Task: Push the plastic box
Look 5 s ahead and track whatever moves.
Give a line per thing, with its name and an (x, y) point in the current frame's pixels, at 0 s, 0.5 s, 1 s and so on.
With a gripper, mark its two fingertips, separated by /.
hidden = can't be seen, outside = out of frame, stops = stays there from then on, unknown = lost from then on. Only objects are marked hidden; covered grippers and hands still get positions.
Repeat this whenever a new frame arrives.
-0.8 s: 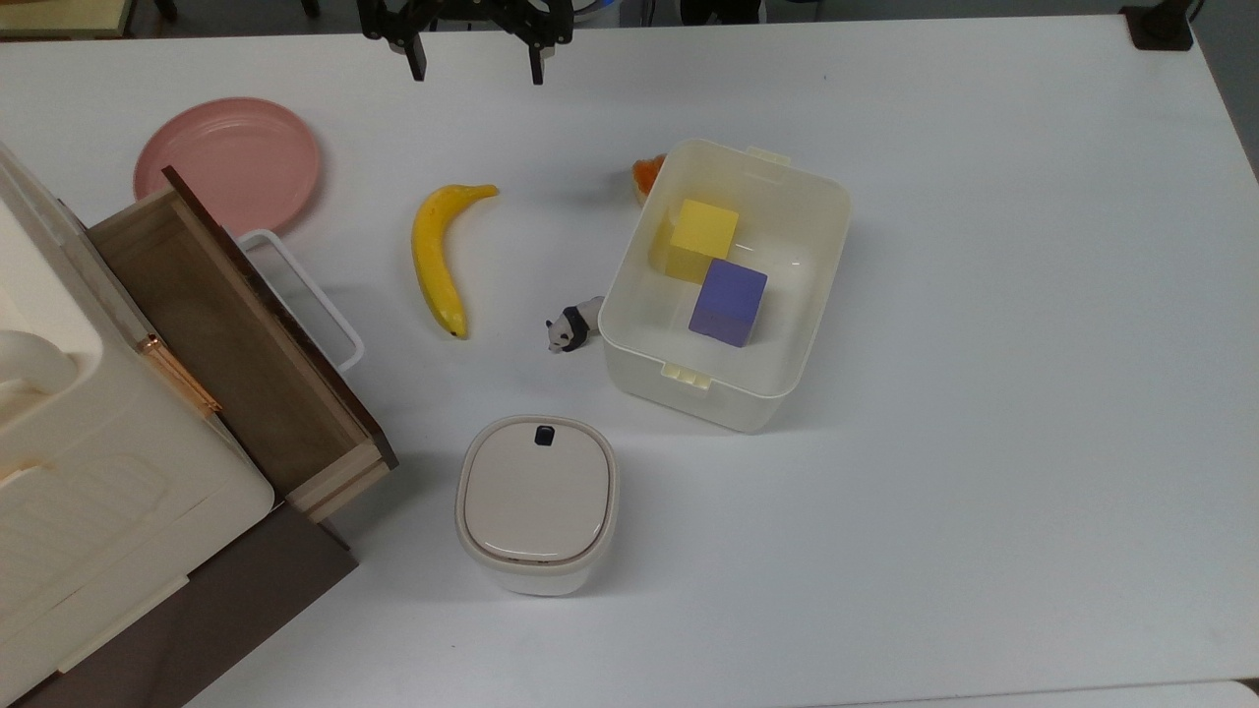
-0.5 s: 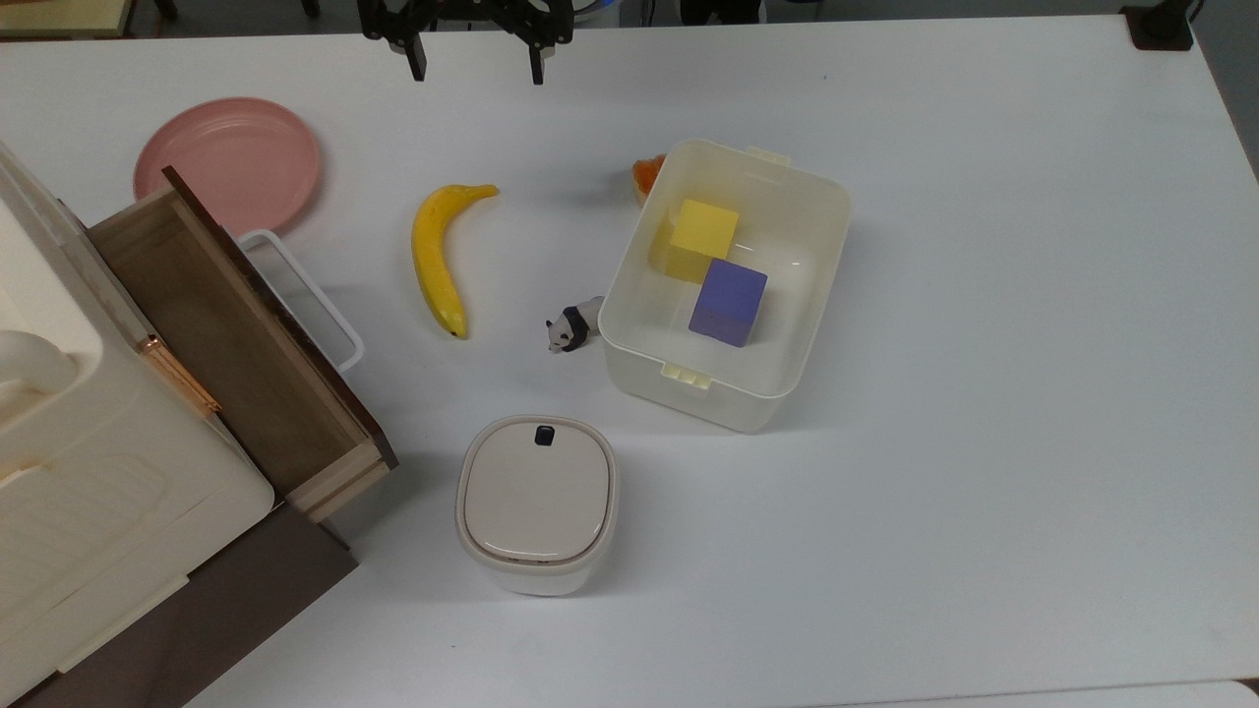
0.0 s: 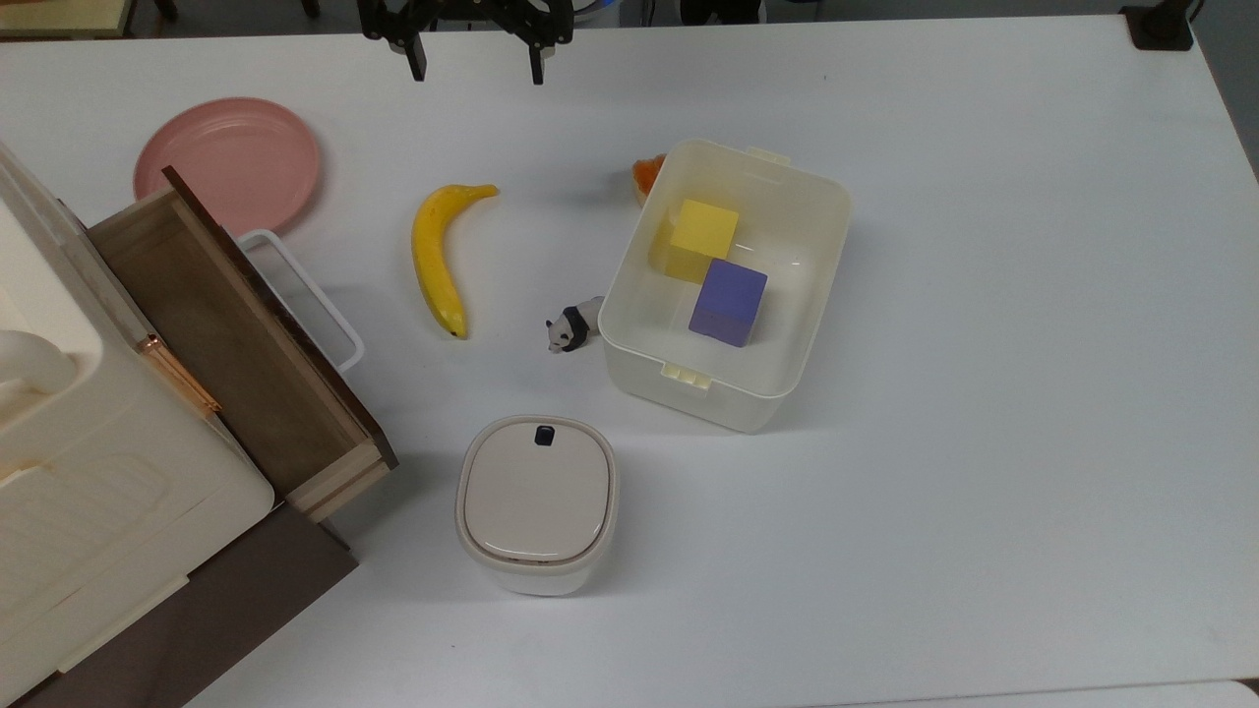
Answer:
translucent plastic box: (724, 283) (724, 283) (724, 283) (724, 283) (724, 283) (724, 283) (728, 285) (754, 296) (779, 308) (805, 320) (837, 338)
yellow cube: (700, 240) (700, 240) (700, 240) (700, 240) (700, 240) (700, 240) (706, 241) (740, 250) (766, 260) (787, 270) (819, 285)
purple cube: (728, 303) (728, 303) (728, 303) (728, 303) (728, 303) (728, 303) (732, 304) (757, 315) (780, 328) (802, 338) (831, 356)
gripper: (426, 73)/(533, 76) (426, 76)/(533, 74) (422, 95)/(518, 58) (433, 128)/(502, 67) (474, 205)/(528, 146) (546, 250)/(587, 186) (589, 275)/(632, 216) (630, 272)/(676, 214) (647, 289)/(692, 232) (671, 304)/(715, 249) (706, 320)/(754, 267)

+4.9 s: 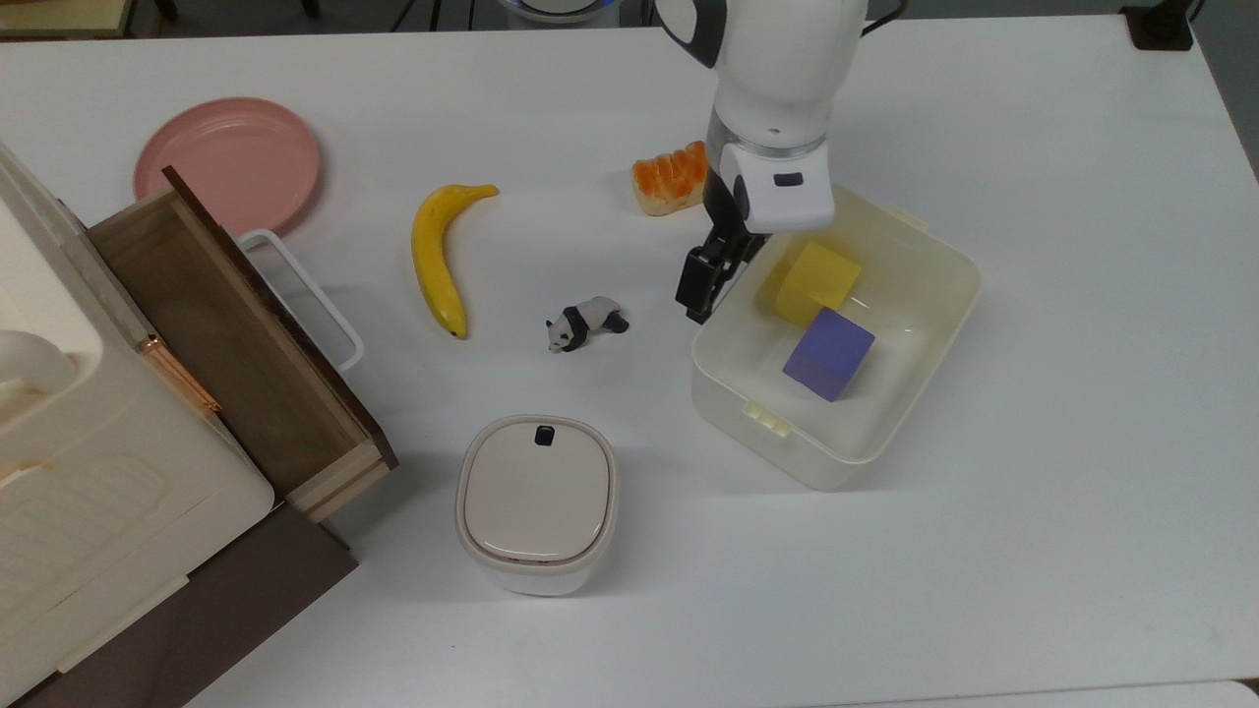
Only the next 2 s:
translucent plastic box: (834, 336) (855, 347) (866, 352) stops
yellow cube: (816, 283) (836, 293) (846, 299) stops
purple cube: (828, 354) (848, 364) (858, 370) stops
gripper: (700, 319)/(747, 266) (729, 325)/(778, 274) (659, 254)/(732, 218) (514, 152)/(619, 148) (410, 76)/(519, 86)

